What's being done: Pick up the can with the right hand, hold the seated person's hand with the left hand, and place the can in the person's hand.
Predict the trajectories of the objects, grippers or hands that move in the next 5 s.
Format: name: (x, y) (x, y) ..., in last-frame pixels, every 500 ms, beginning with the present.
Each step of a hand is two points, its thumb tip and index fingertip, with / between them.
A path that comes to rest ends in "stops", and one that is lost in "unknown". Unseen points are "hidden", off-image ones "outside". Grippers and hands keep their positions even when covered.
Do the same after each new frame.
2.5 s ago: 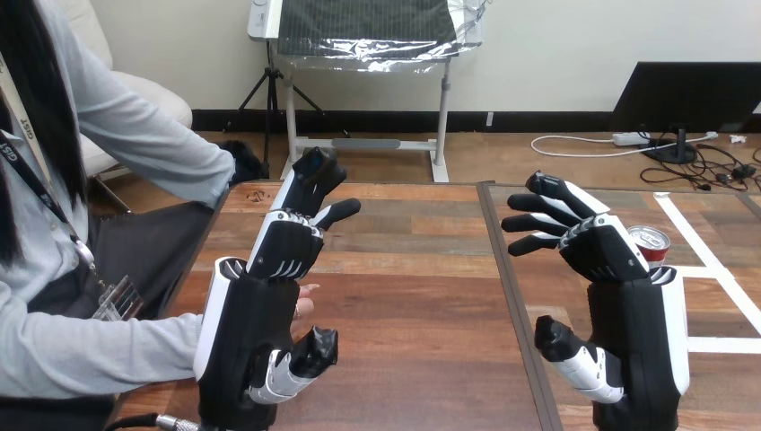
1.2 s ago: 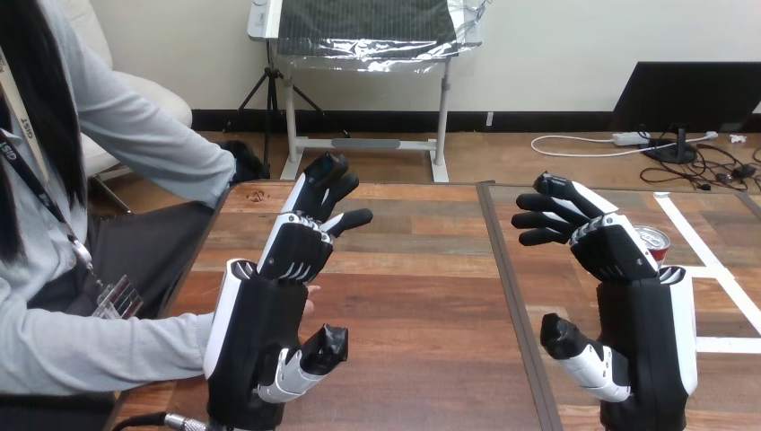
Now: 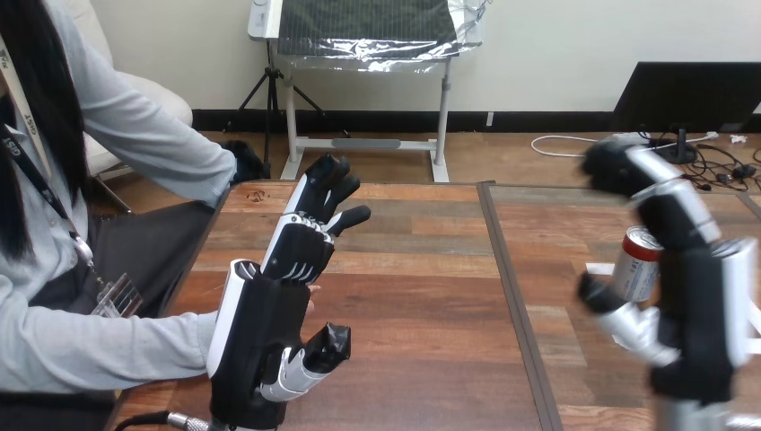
left robot hand: (341, 332)/(329, 162) (341, 330)/(329, 160) (340, 330)/(329, 158) (341, 329)/(330, 157) (341, 329)/(332, 155) (339, 327)/(331, 153) (335, 327)/(327, 151) (333, 328)/(324, 151) (333, 330)/(328, 151) (331, 331)/(332, 150) (324, 330)/(324, 150)
right robot hand: (585, 283)/(589, 158) (660, 236)/(687, 110) (711, 191)/(759, 101) (713, 165)/(759, 104) (715, 139)/(759, 107) (712, 135)/(759, 116) (688, 152)/(759, 135) (658, 178)/(753, 158) (648, 198)/(742, 171) (637, 222)/(729, 199) (634, 234)/(722, 217)

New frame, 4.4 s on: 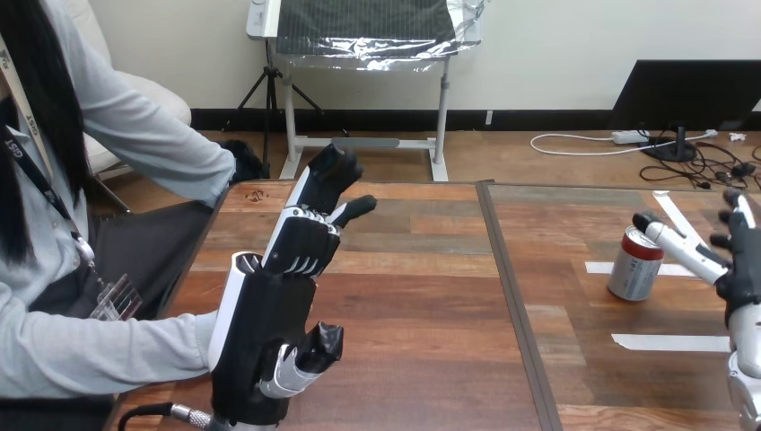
left robot hand: (333, 331)/(334, 150) (325, 330)/(326, 150) (320, 333)/(317, 150) (319, 338)/(317, 152) (315, 344)/(313, 153) (310, 349)/(307, 154) (308, 353)/(307, 156) (304, 356)/(302, 159) (294, 360)/(296, 160) (285, 362)/(293, 162) (278, 361)/(290, 163)
right robot hand: (637, 219)/(730, 195) (635, 232)/(723, 215) (629, 240)/(717, 223) (623, 246)/(710, 229) (617, 251)/(701, 233) (613, 255)/(695, 239) (611, 257)/(691, 242) (609, 259)/(689, 243) (609, 256)/(688, 241) stops

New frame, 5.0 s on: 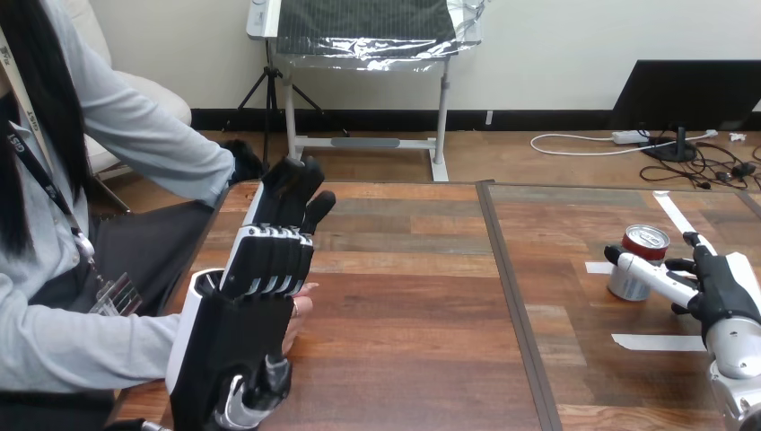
silver and red can: (639, 263) (639, 263) (631, 263) (631, 263) (631, 263) (629, 264) (622, 268) (618, 270) stops
left robot hand: (278, 361)/(290, 163) (282, 362)/(289, 163) (276, 357)/(283, 160) (278, 363)/(283, 160) (280, 369)/(283, 160) (282, 373)/(283, 160) (285, 373)/(283, 160) (287, 374)/(284, 161) (287, 377)/(285, 163) (284, 381)/(281, 163) (289, 386)/(283, 164)
right robot hand: (608, 251)/(687, 237) (605, 245)/(686, 229) (599, 231)/(680, 211) (599, 229)/(678, 209) (599, 227)/(676, 208) (601, 231)/(671, 211) (607, 244)/(659, 219) (609, 248)/(653, 225) (609, 246)/(652, 227) (613, 242)/(654, 225) (614, 237)/(654, 220)

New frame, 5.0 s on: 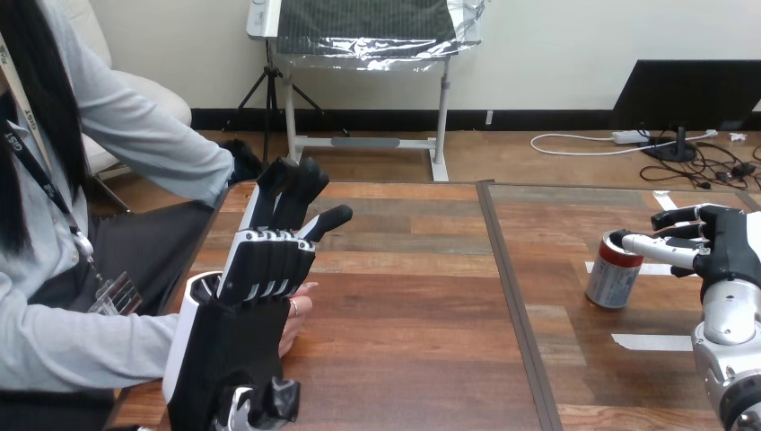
right robot hand: (614, 237)/(654, 220) (614, 235)/(653, 217) (603, 238)/(644, 214) (588, 237)/(646, 205) (577, 233)/(650, 197) (573, 225)/(653, 196) (572, 226)/(651, 197) (571, 227)/(650, 198) (571, 225)/(650, 196) (572, 227)/(652, 197) (575, 231)/(659, 201)

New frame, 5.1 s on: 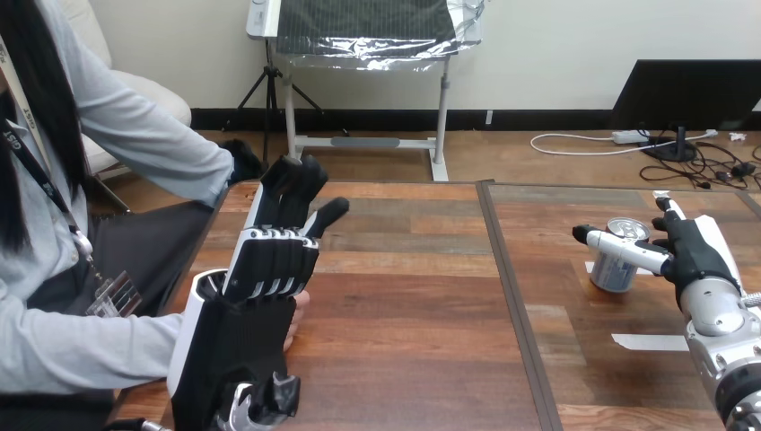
silver and red can: (620, 256) (620, 256) (620, 256) (620, 256) (620, 256) (601, 259) (598, 260) (592, 261) stops
left robot hand: (289, 380)/(287, 162) (287, 380)/(282, 162) (292, 384)/(281, 163) (300, 390)/(283, 164) (302, 394)/(285, 165) (300, 391)/(288, 167) stops
right robot hand: (575, 232)/(660, 202) (578, 230)/(662, 201) (579, 230)/(664, 201) (580, 231)/(664, 204) (580, 230)/(663, 206) (577, 227)/(653, 206) (576, 221)/(640, 205) (576, 212)/(626, 204) (574, 209)/(620, 202) (573, 207)/(620, 199) (571, 207)/(625, 193)

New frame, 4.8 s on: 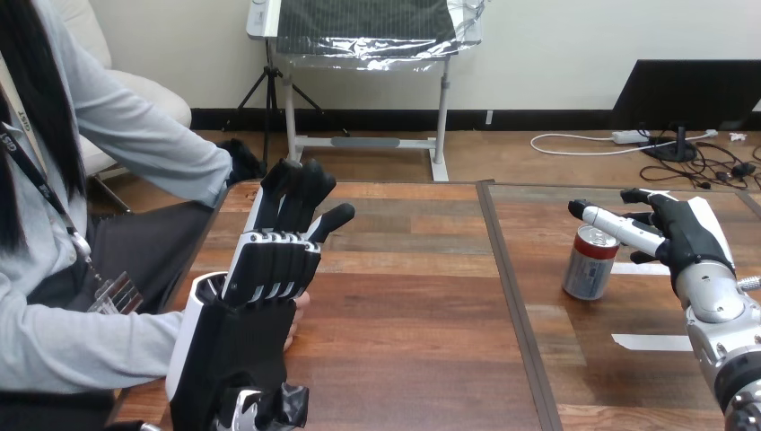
silver and red can: (591, 262) (591, 262) (591, 262) (591, 262) (591, 262) (583, 267) (574, 272) (570, 275) (565, 277) stops
right robot hand: (572, 207)/(623, 195) (570, 207)/(629, 189) (567, 205)/(636, 182) (565, 210)/(642, 180) (564, 217)/(643, 186) (556, 232)/(635, 199) (548, 247)/(626, 212) (544, 260)/(621, 224) (545, 266)/(622, 231) stops

